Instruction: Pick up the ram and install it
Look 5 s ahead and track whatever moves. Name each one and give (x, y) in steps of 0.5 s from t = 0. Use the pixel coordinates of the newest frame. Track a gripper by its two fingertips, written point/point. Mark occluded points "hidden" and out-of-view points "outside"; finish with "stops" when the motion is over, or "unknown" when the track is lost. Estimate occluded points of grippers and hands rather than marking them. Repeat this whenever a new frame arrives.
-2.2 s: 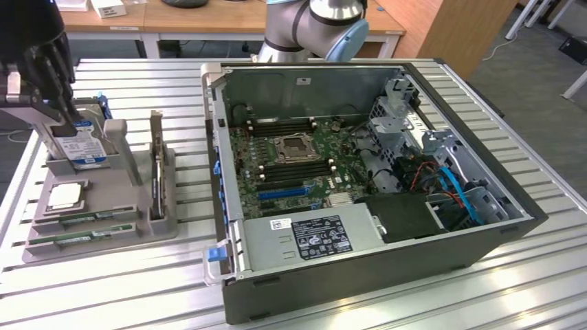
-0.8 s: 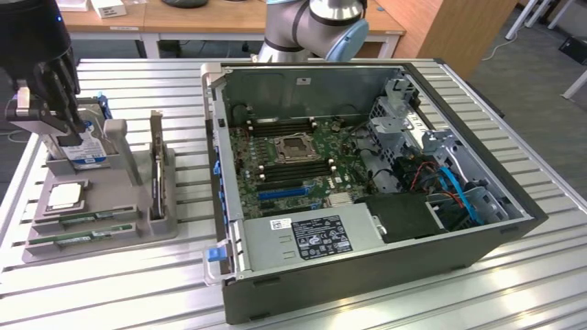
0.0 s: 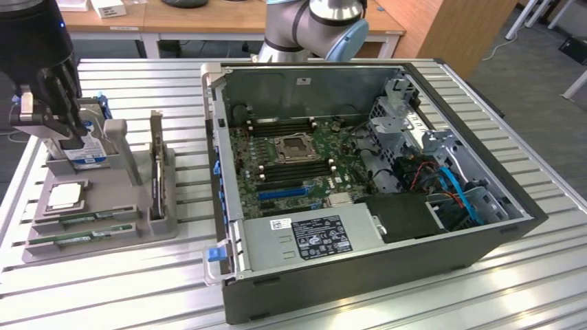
black robot gripper: (71, 148)/(72, 139) (72, 150)/(74, 141) (74, 153)/(76, 144) (76, 156)/(77, 147) (77, 159)/(79, 150) (79, 162)/(80, 153) (80, 164)/(81, 155) (81, 167)/(83, 158) (82, 169)/(84, 160) (83, 171)/(85, 162) (84, 173)/(86, 164)

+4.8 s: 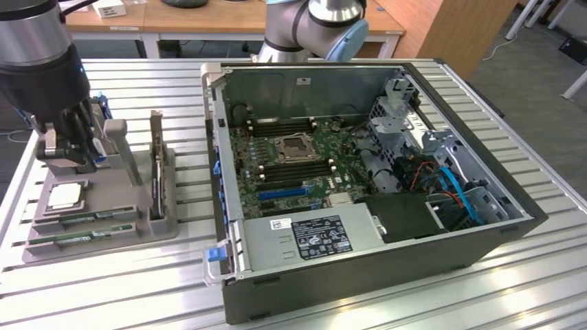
black robot gripper: (83, 172)/(85, 163) (85, 175)/(87, 166) (87, 178)/(88, 169) (87, 180)/(89, 170) (88, 181)/(90, 172) (88, 183)/(90, 174) (87, 188)/(89, 179) (86, 193)/(88, 184) (85, 197)/(87, 188) stops

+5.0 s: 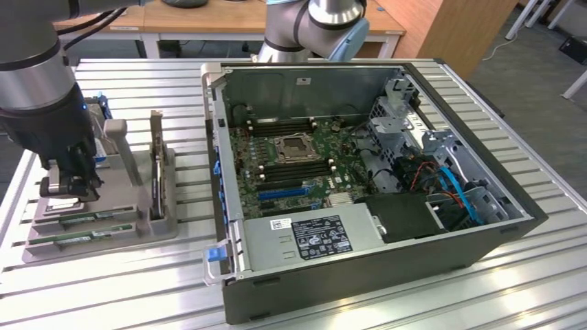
black robot gripper: (86, 201)/(88, 192) (88, 204)/(90, 195) (89, 208)/(91, 198) (88, 211)/(90, 202) (88, 215)/(90, 205) (87, 218)/(89, 209) (87, 220)/(89, 211) (87, 221)/(89, 212) (88, 225)/(90, 215) (90, 227)/(92, 218) (91, 229)/(93, 220)

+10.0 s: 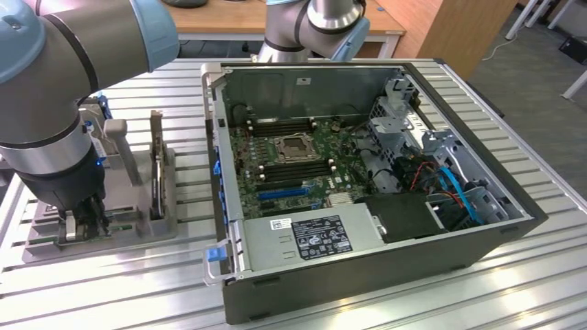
green RAM stick: (81, 236) (81, 236) (81, 236) (81, 236) (81, 236) (81, 236) (81, 236) (80, 234) (78, 231) (75, 227) (72, 222)
black robot gripper: (94, 236)/(94, 231) (94, 235)/(94, 232) (94, 235)/(94, 232) (94, 235)/(94, 232) (94, 235)/(94, 232) (94, 235)/(94, 232) (94, 235)/(94, 232) (93, 233)/(94, 231) (91, 230)/(92, 227) (88, 226)/(89, 223) (85, 221)/(86, 218)

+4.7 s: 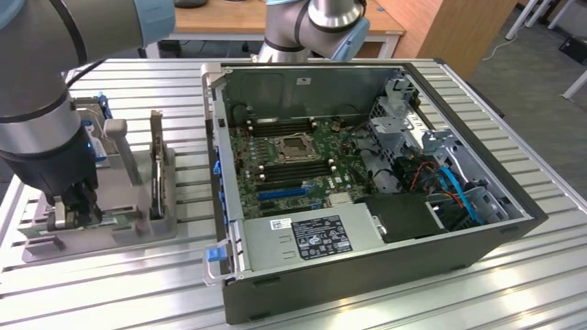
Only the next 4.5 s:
green RAM stick: (74, 225) (70, 220) (65, 215) (61, 210) (55, 203) (50, 197) (46, 191) (41, 185) (36, 179) (30, 172)
black robot gripper: (87, 224)/(88, 221) (83, 218)/(84, 216) (80, 213)/(80, 210) (76, 207)/(77, 204) (72, 200)/(73, 198) (68, 194)/(69, 191) (64, 188)/(65, 185) (60, 182)/(61, 179) (55, 176)/(56, 173) (51, 169)/(52, 167)

